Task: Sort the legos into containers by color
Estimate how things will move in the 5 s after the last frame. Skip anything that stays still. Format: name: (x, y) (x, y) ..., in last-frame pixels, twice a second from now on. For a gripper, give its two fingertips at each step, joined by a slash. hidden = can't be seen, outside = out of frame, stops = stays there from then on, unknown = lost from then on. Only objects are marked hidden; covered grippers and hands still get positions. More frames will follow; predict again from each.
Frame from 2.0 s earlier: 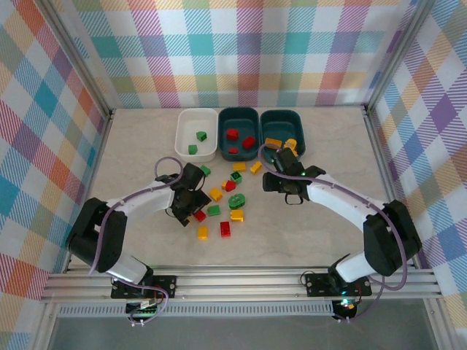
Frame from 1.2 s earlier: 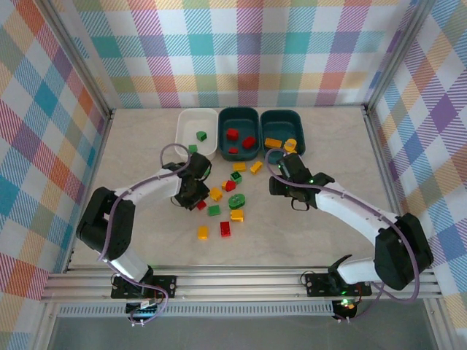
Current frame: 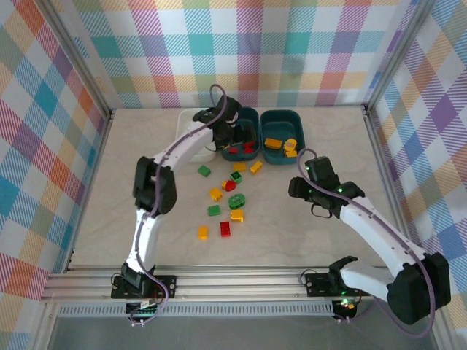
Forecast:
green rectangular brick: (214, 210) (214, 210) (214, 210) (210, 180) (202, 137) (205, 140) (207, 143) stops
robot's left gripper: (230, 145)/(251, 140) (199, 202)/(221, 194) (207, 213)/(223, 210) (209, 208)/(219, 206) (187, 137)/(196, 133) (188, 141)/(203, 135) (165, 171)/(186, 158) (158, 216)/(177, 199) (159, 208)/(178, 192) (169, 210)/(186, 195) (178, 214)/(197, 201)
robot's right gripper: (294, 187)/(311, 190) (296, 195)/(313, 199) (293, 195)/(310, 199) (292, 195)/(308, 198) (285, 193)/(301, 197) (275, 188)/(291, 191) (242, 203)/(257, 201) (218, 230)/(233, 226) (219, 230)/(226, 228) (226, 160)/(233, 159) (233, 143)/(241, 143)

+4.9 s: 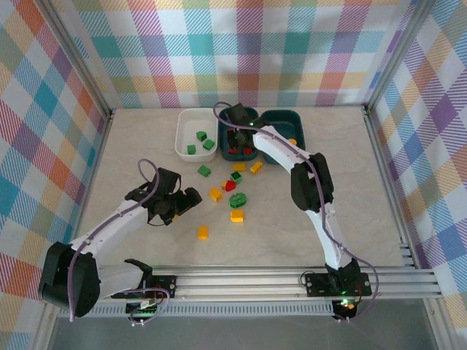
yellow square brick: (236, 215) (236, 215) (236, 217) hidden hidden hidden (272, 153) stops
green rounded brick: (238, 200) (238, 200) hidden hidden hidden (238, 201) (238, 201) (238, 201) (242, 202) (245, 203) (222, 158)
robot's left gripper: (178, 214)/(197, 201) (175, 213)/(197, 199) (163, 207)/(183, 190) (162, 209)/(183, 193) (184, 204)/(205, 192) (214, 203)/(238, 197) (222, 202)/(247, 197) (229, 201)/(250, 197) (236, 199)/(251, 197) (239, 199)/(253, 197) (224, 150)/(237, 145)
robot's right gripper: (234, 142)/(240, 142) (236, 144)/(252, 143) (222, 212)/(243, 206) (231, 215)/(240, 213) (253, 166)/(263, 166) (278, 141)/(287, 144) (280, 137)/(297, 142) (288, 172)/(305, 177) (292, 174)/(309, 180) (293, 175)/(311, 180) (294, 181)/(312, 186)

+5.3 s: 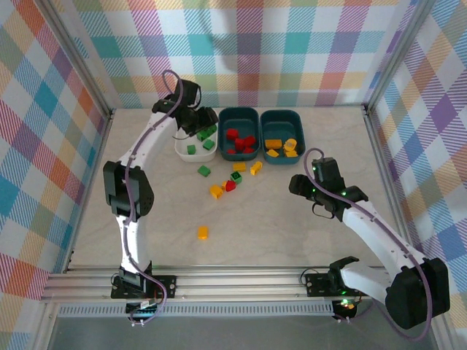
green rounded brick: (209, 131) (207, 141) (205, 151) stops
yellow rectangular brick: (203, 233) (203, 233) (203, 233) (203, 233) (204, 234) (204, 234) hidden (277, 144) (278, 146) (279, 149) (279, 152)
robot's left gripper: (202, 129)/(214, 122) (197, 139)/(209, 131) (185, 137)/(206, 124) (155, 211)/(176, 195) (137, 213)/(152, 192) (143, 215)/(157, 193) (175, 211)/(192, 194) (194, 204)/(213, 190) (188, 205)/(209, 190) (173, 203)/(189, 184) (164, 212)/(178, 191)
robot's right gripper: (295, 183)/(312, 188) (293, 184)/(310, 189) (266, 188)/(284, 189) (208, 211)/(225, 205) (194, 234)/(210, 228) (207, 229)/(214, 227) (264, 153)/(271, 154) (276, 136)/(283, 138) (275, 143)/(288, 145) (216, 183)/(226, 178) (209, 188)/(219, 180)

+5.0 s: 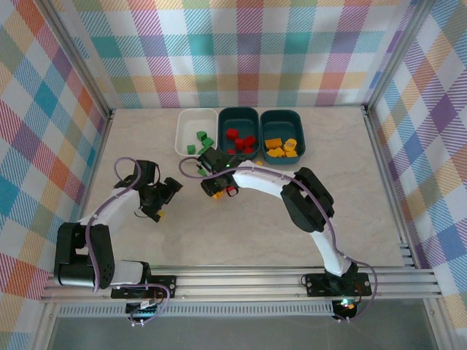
yellow square brick: (217, 193) (217, 199) (217, 202) (267, 142) (271, 144) stops
red curved brick: (230, 185) hidden hidden (230, 185) (230, 185) hidden (230, 187) (235, 175) (241, 161) (247, 147) (250, 146)
robot's left gripper: (164, 212)/(178, 191) (166, 212)/(181, 191) (167, 213)/(181, 192) (183, 208)/(201, 192) (207, 192)/(229, 184) (176, 199)/(196, 184) (170, 206)/(190, 189) (170, 205)/(189, 188) (171, 205)/(190, 188) (182, 208)/(202, 193) (183, 206)/(203, 192)
robot's right gripper: (209, 188)/(219, 180) (206, 192)/(214, 186) (211, 200)/(217, 196) (236, 141)/(243, 139) (276, 134)/(289, 136) (228, 183)/(244, 180) (223, 189)/(238, 186) (226, 186)/(235, 183) (233, 187)/(241, 184) (247, 134)/(256, 134) (240, 137)/(256, 136)

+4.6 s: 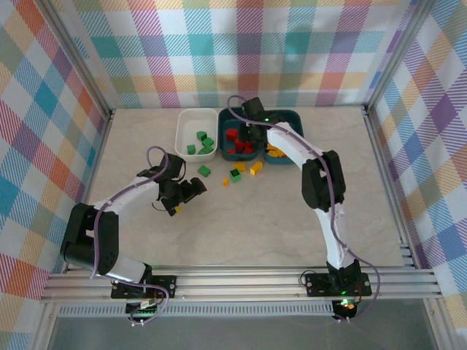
tiny yellow brick: (225, 182) (225, 182) hidden hidden hidden hidden (285, 147) (281, 150) stops
robot's left gripper: (182, 208)/(202, 193) (183, 206)/(203, 192) (177, 204)/(197, 189) (171, 205)/(190, 188) (169, 205)/(188, 188) (171, 205)/(191, 189) (210, 180)/(233, 175) (218, 176)/(241, 175) (224, 175)/(238, 176) (223, 178)/(230, 179) (187, 133)/(194, 131)
robot's right gripper: (243, 135)/(251, 135) (244, 138)/(260, 136) (221, 180)/(236, 177) (218, 187)/(232, 186) (215, 180)/(225, 180) (220, 178)/(224, 178) (283, 138)/(287, 139) (280, 137)/(293, 142) (290, 147)/(303, 153) (294, 160)/(307, 165) (291, 178)/(304, 183)

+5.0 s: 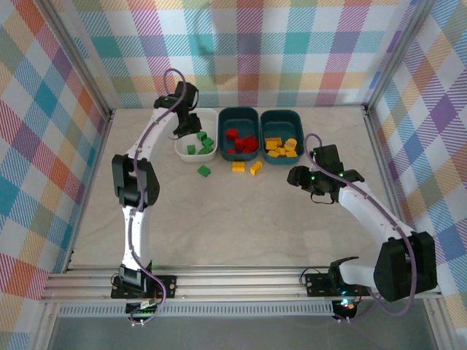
flat green brick: (204, 171) (204, 171) (204, 171) (204, 171) hidden hidden hidden hidden (224, 171) (225, 175) (226, 177)
robot's left gripper: (188, 133)/(195, 131) (182, 138)/(200, 134) (191, 171)/(210, 167) (195, 170)/(211, 170) (200, 171)/(214, 172) (205, 172)/(217, 174) (207, 170)/(216, 170) (208, 166)/(216, 166) (201, 139)/(211, 137) (213, 173)/(232, 174) (218, 173)/(234, 179)
robot's right gripper: (291, 178)/(304, 183) (291, 178)/(305, 183) (287, 182)/(300, 187) (286, 184)/(300, 188) (286, 184)/(299, 188) (285, 184)/(299, 189) (283, 185)/(297, 190) (279, 185)/(292, 189) (276, 180)/(290, 184) stops

